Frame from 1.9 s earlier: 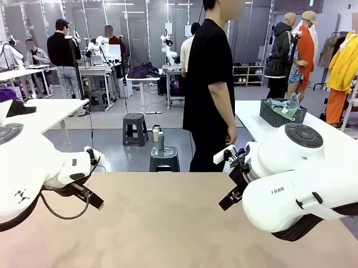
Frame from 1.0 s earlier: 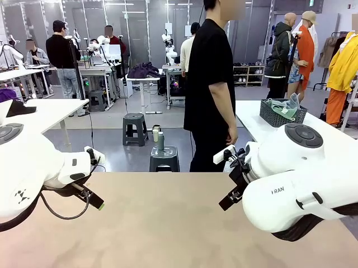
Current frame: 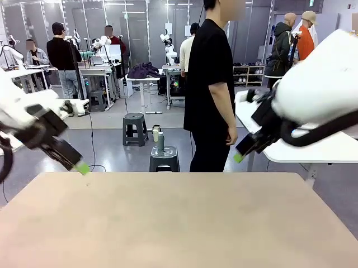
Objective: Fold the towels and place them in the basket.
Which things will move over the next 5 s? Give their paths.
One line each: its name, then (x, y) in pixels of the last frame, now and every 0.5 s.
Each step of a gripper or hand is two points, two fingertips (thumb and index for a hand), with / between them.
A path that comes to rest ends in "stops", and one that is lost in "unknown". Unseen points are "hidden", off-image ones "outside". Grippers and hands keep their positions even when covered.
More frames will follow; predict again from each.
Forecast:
dark gray perforated basket: hidden (283, 113) (283, 113) (283, 113) (283, 113) (283, 113) (275, 102) (276, 88) (277, 82) (278, 77) (280, 71)
green towel with loop: hidden (282, 109) (282, 109) (282, 109) (282, 109) (282, 109) (271, 101) (271, 95) (274, 92) (277, 90) (280, 91)
blue-gray towel: hidden (289, 103) (289, 103) (289, 103) (289, 103) (289, 103) (280, 90) (271, 80) hidden hidden (258, 93)
green towel: hidden (276, 105) (276, 105) (276, 105) (276, 105) hidden hidden hidden hidden hidden (270, 95)
hand on the left: (235, 140)/(228, 145) (235, 140)/(227, 145) (235, 143)/(227, 148) (237, 147)/(228, 151) (265, 113)/(261, 120) (288, 109)/(288, 117) (285, 97)/(284, 106) (282, 84)/(283, 93) (283, 79)/(285, 87) (284, 75)/(286, 82) (287, 72)/(289, 78)
robot's left gripper: (86, 171)/(73, 167) outside outside outside stops
robot's right gripper: (256, 152)/(237, 158) (310, 135)/(306, 122) outside outside stops

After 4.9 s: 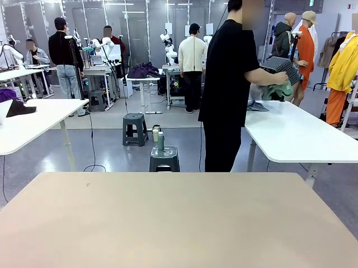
dark gray perforated basket: (279, 72) (286, 69) (293, 79) (289, 104) (282, 126) (293, 131) (318, 134) (333, 135) stops
green towel with loop: (280, 89) (280, 98) (279, 107) (278, 114) (278, 114) (278, 114) (278, 114) (278, 114) (278, 114) (280, 108) (272, 83)
blue-gray towel: (258, 91) (258, 99) (259, 101) stops
green towel: (269, 92) (272, 104) (274, 106) stops
hand on the left: (285, 72)/(288, 79) (293, 71)/(294, 76) (295, 85)/(296, 90) (287, 104)/(291, 111) (274, 120)/(277, 131) (279, 123)/(281, 137) (237, 132)/(235, 140) (217, 138)/(212, 142) (231, 138)/(226, 143) (226, 141)/(222, 145) (216, 143)/(212, 148)
hand on the right: outside (272, 66)/(275, 64) (277, 71)/(280, 73) (274, 91)/(278, 94) (265, 108)/(269, 111) (267, 110)/(271, 113) (293, 111)/(289, 120) (293, 112)/(288, 121) (272, 114)/(276, 115) (276, 101)/(282, 99) (268, 69)/(274, 70)

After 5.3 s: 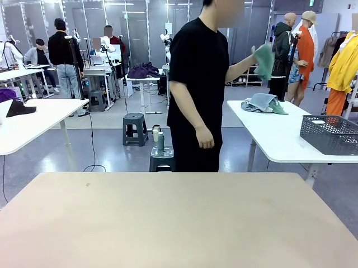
green towel with loop: (264, 61) (222, 104) (189, 139) (191, 141) (178, 137) (162, 158) (162, 190) (172, 216) (173, 221) stops
hand on the left: (213, 144)/(210, 148) (199, 127)/(197, 133) (185, 114)/(184, 122) (175, 116)/(175, 123) (151, 114)/(151, 126) (127, 116)/(129, 130) (130, 138)/(128, 153) (143, 169)/(137, 184) (144, 167)/(141, 176) (149, 163)/(148, 169) (158, 163)/(156, 168)
hand on the right: (254, 47)/(263, 49) (227, 87)/(232, 91) (205, 121)/(206, 127) (207, 130)/(207, 135) (208, 120)/(206, 126) (209, 116)/(210, 125) (208, 138)/(214, 150) (203, 170)/(212, 185) (217, 165)/(225, 175) (225, 158)/(231, 164) (226, 156)/(229, 161)

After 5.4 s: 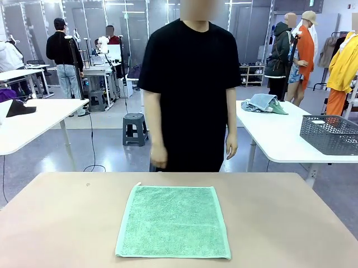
blue-gray towel: (260, 102) (260, 102) (260, 102) (260, 102) (262, 99) (262, 94) hidden hidden hidden (277, 121) (264, 122)
hand on the left: (166, 162)/(163, 168) (191, 161)/(186, 166) (216, 159)/(210, 164) (238, 152)/(231, 158) (245, 123)/(240, 130) (250, 107)/(246, 114) outside outside (276, 103)/(275, 110) (271, 109)/(269, 117) (265, 115)/(262, 121)
hand on the right: (227, 154)/(228, 159) outside outside outside (255, 88)/(260, 84) (255, 82)/(258, 79) outside outside (255, 89)/(260, 89) outside outside
robot's left gripper: outside outside outside outside outside (4, 203)/(22, 171) (58, 227)/(74, 195) (82, 240)/(96, 209) (101, 246)/(111, 217) (111, 259)/(118, 229) outside/(120, 239)
robot's right gripper: outside outside (298, 171)/(304, 191) (280, 186)/(282, 210) (280, 185)/(283, 209) (258, 194)/(263, 222) (236, 207)/(239, 235) (226, 214)/(227, 241) (221, 221)/(222, 248) (224, 229)/(226, 257) (226, 234)/(229, 262)

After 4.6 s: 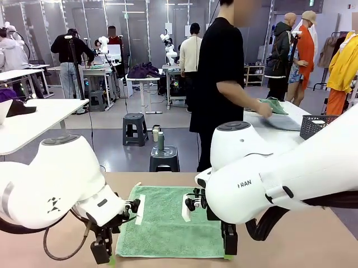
blue-gray towel: (277, 121) (263, 121) (261, 121) (261, 122) (264, 122) (263, 120) (264, 115) (267, 123) hidden hidden (285, 143)
hand on the left: (270, 111)/(268, 118) (269, 115)/(266, 122) (280, 119)/(278, 126) (286, 124)/(282, 131) (262, 127)/(258, 132) (254, 126)/(250, 132) (256, 123)/(252, 128) (259, 123)/(256, 128) outside outside (281, 143)/(279, 150)
hand on the right: outside outside outside outside (255, 112)/(258, 114) (254, 110)/(258, 110) (258, 103)/(266, 104) (264, 121)/(270, 119) outside outside outside
robot's left gripper: (112, 261)/(118, 232) outside/(119, 240) outside/(120, 242) outside/(120, 251) (119, 267)/(121, 253) (122, 257)/(123, 255) (122, 255)/(123, 254) (122, 236)/(122, 234) (120, 229)/(120, 227) (121, 227)/(121, 226) (131, 206)/(131, 205)
robot's right gripper: (224, 231)/(227, 258) (226, 235)/(229, 263) (225, 237)/(228, 264) (224, 242)/outside (224, 249)/outside (222, 251)/(223, 263) (222, 255)/(222, 257) (219, 232)/(219, 233) (220, 222)/(220, 223) (219, 220)/(219, 222) (213, 201)/(213, 202)

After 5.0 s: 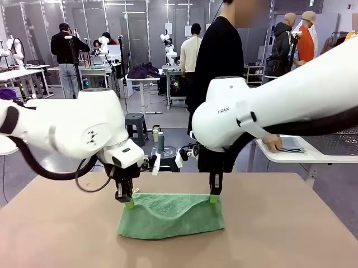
green towel with loop: (171, 216) (172, 212) (172, 210) stops
light gray towel: hidden hidden hidden hidden hidden hidden (255, 78) (249, 95) (282, 79) (281, 123) hidden
hand on the left: (281, 143)/(279, 150) (249, 146)/(246, 152) (231, 144)/(227, 150) (246, 140)/(239, 146) (243, 142)/(235, 147) (247, 127)/(242, 132) (264, 89)/(266, 93) outside (298, 72)/(301, 75) outside outside
hand on the right: outside outside outside outside (252, 93)/(256, 90) (251, 85)/(255, 82) (255, 60)/(260, 58) (251, 78)/(258, 77) (271, 66)/(276, 63) outside outside
robot's left gripper: (131, 206)/(131, 205) (137, 195)/(137, 194) (132, 194)/(132, 194) (136, 192)/(136, 192) (134, 192)/(135, 191) (132, 194)/(134, 188) (133, 192)/(136, 184) (132, 191)/(136, 180) (132, 191)/(136, 180) (115, 191)/(110, 179) (77, 209)/(67, 194)
robot's right gripper: (213, 201)/(213, 202) (211, 191)/(211, 192) (210, 192)/(210, 193) (208, 191)/(209, 192) (210, 192)/(210, 193) (210, 190)/(211, 194) (209, 187)/(209, 193) (209, 181)/(210, 191) (209, 181)/(210, 191) (219, 180)/(208, 188) (217, 189)/(196, 192)

